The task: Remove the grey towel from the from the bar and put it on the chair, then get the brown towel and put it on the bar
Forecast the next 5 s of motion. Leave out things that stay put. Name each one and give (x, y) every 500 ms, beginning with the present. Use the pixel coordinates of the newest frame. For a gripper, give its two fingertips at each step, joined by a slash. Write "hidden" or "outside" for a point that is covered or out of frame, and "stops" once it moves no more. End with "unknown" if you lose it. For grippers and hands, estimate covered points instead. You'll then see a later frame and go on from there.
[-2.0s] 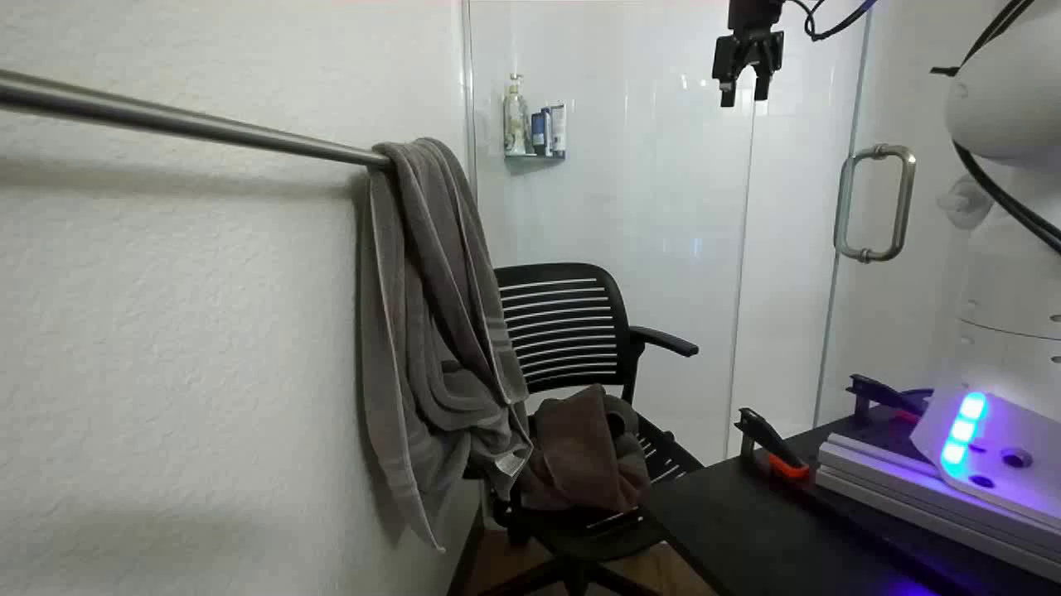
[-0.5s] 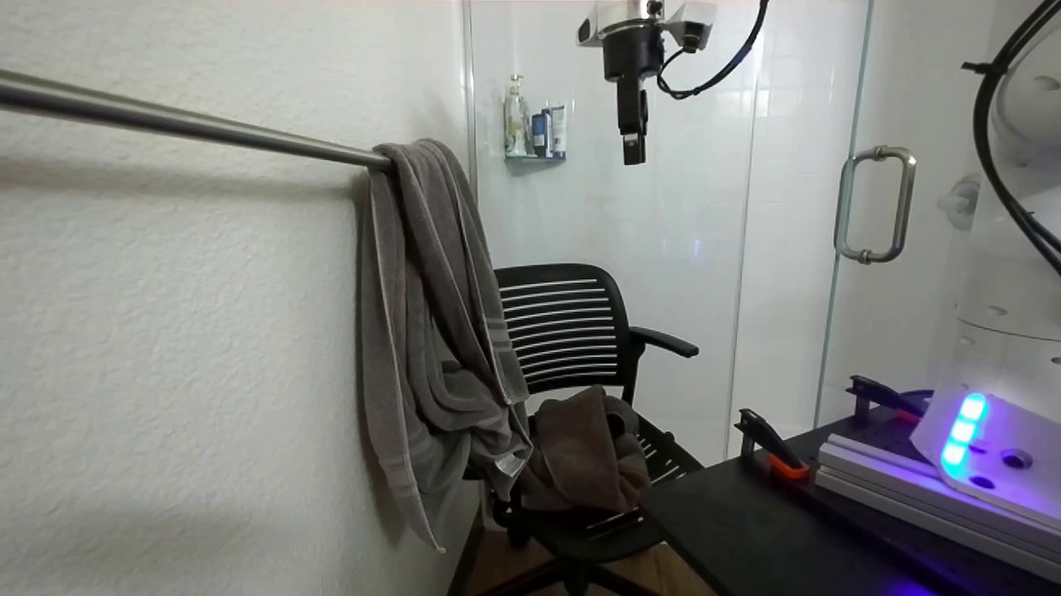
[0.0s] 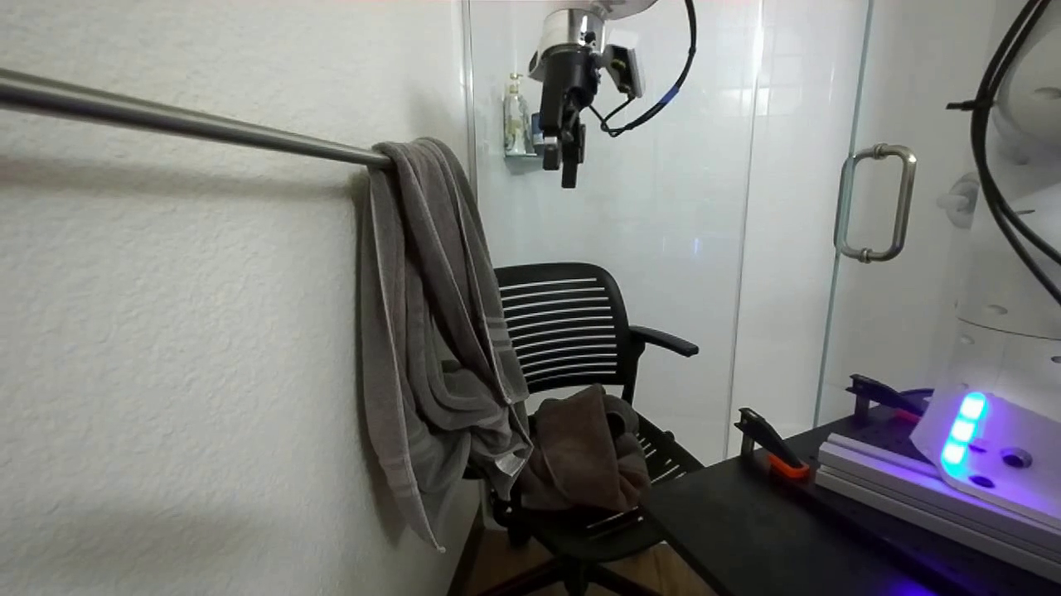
grey towel: (441, 339) (441, 339) (441, 340) (439, 341) (438, 340) (440, 337) (438, 292) (439, 217) (454, 124) (458, 304) (462, 366)
gripper: (567, 187)/(552, 171) (522, 175)/(498, 152) (493, 189)/(461, 170) (457, 203)/(423, 190) (445, 200)/(430, 196) (445, 195)/(438, 193) (451, 133)/(445, 130) (467, 17)/(461, 11) outside outside outside

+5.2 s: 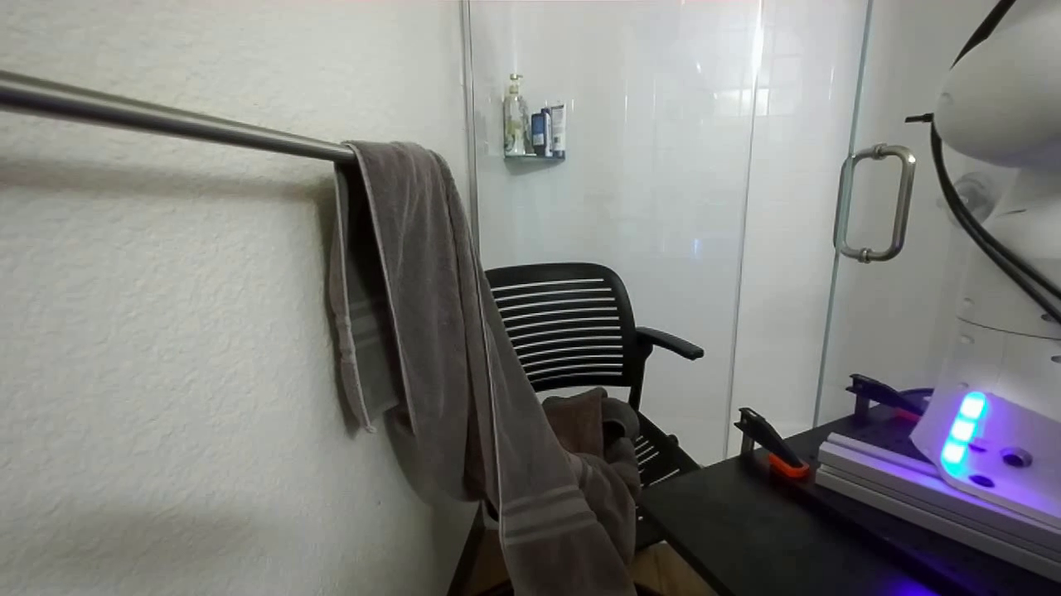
gripper: outside (598, 12)/outside (533, 112)/(488, 78) (494, 165)/(450, 134) (462, 175)/(421, 152) (417, 134)/(385, 116) (446, 164)/(436, 159) (474, 212)/(474, 212) (472, 201)/(453, 192) (499, 187)/(464, 173) (490, 189)/(457, 174)

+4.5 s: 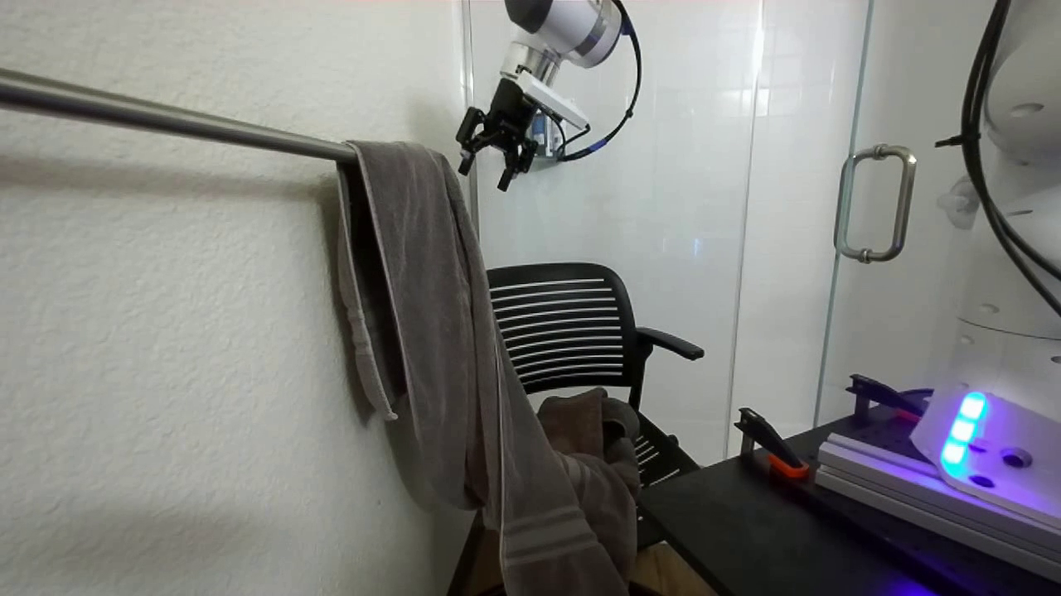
grey towel: (471, 369) (471, 369) (471, 369) (471, 369) (471, 368) (471, 331) (461, 246) (457, 141) (527, 99) (625, 121) (572, 212)
gripper: (499, 189)/(465, 175) (491, 189)/(458, 174) (475, 196)/(440, 184) (464, 224)/(442, 219) (454, 219)/(448, 217) (452, 152)/(447, 149) (451, 19)/(446, 12) outside outside outside outside

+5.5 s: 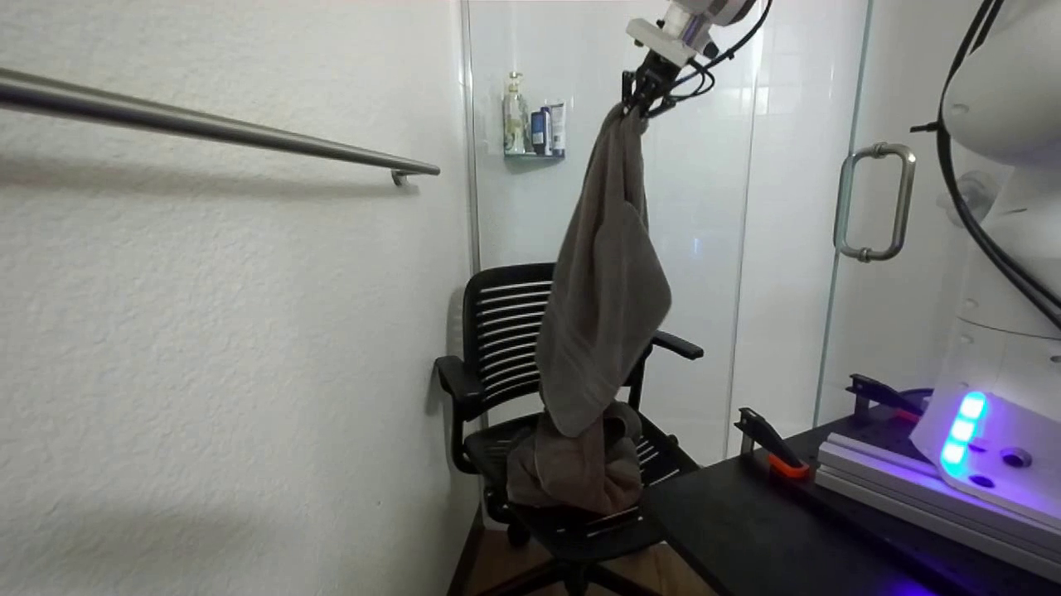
grey towel: (602, 288) (624, 332) (640, 365) (650, 399) stops
gripper: (628, 130)/(624, 127) (636, 192)/(631, 190) (676, 201)/(661, 196) (678, 200)/(660, 194) (660, 243)/(623, 238) (674, 264)/(630, 271) (674, 265)/(630, 272) (647, 345)/(603, 354) (647, 362)/(603, 373) (608, 399)/(566, 394) (602, 438)/(562, 430)

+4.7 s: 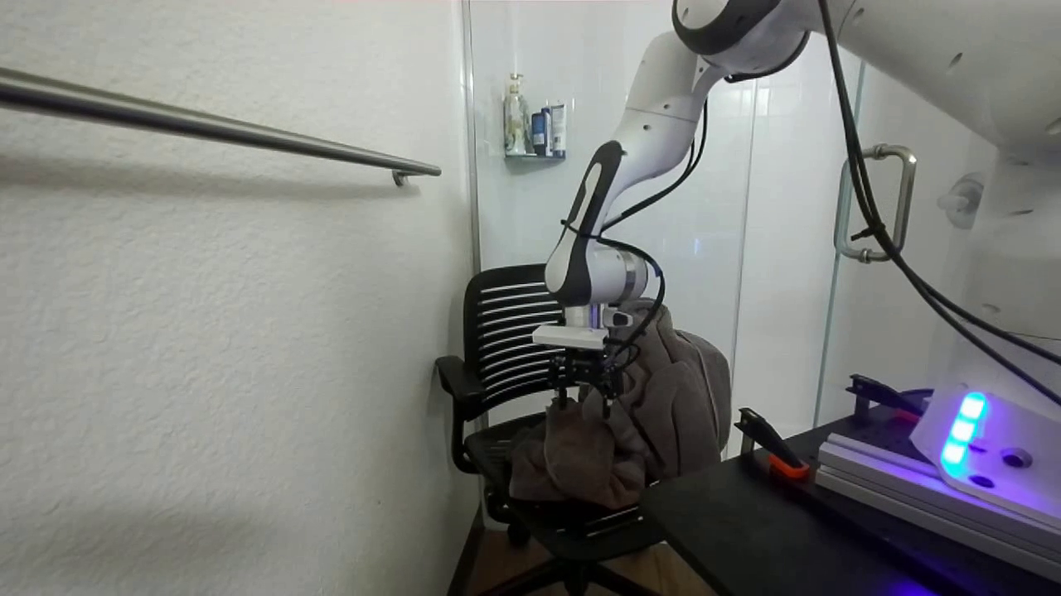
brown towel: (574, 459) (574, 459) (574, 461) (574, 463) (570, 455) (565, 443) (560, 432) (543, 405) (526, 378) (523, 399) hidden
gripper: (605, 417)/(564, 410) (601, 438)/(562, 430) (590, 446)/(554, 435) (583, 460)/(549, 447) (571, 463)/(554, 457) (551, 438)/(549, 437) (552, 378)/(550, 377) (550, 323)/(548, 322) (533, 270)/(531, 268) (530, 249)/(526, 248) (530, 277)/(529, 276)

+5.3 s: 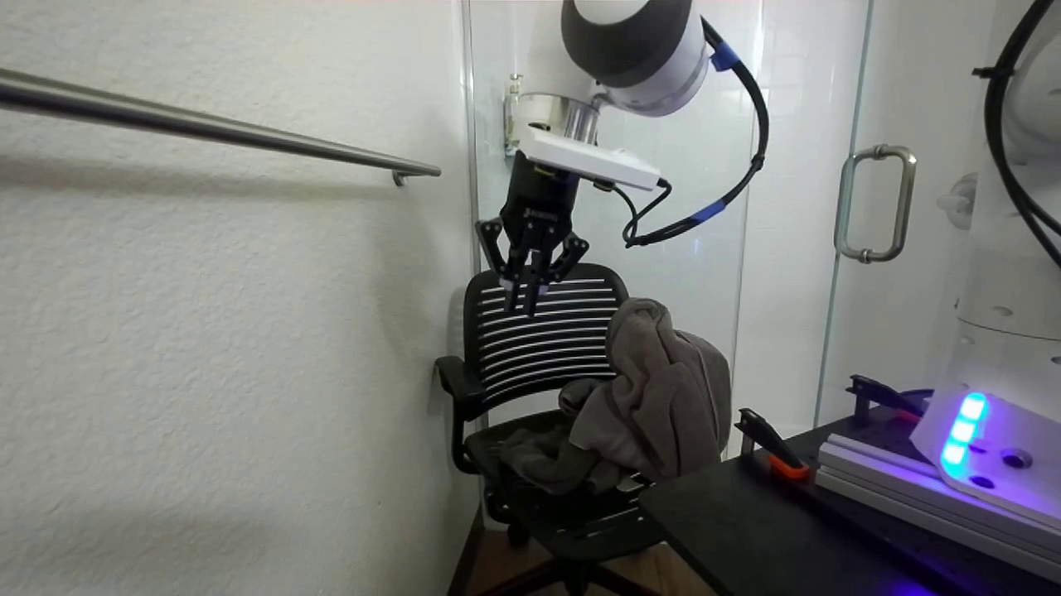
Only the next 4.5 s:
gripper: (524, 309)/(509, 307) (550, 258)/(503, 242) (590, 161)/(539, 127) (592, 130)/(548, 91) (645, 75)/(619, 33) (695, 8)/outside outside outside outside outside

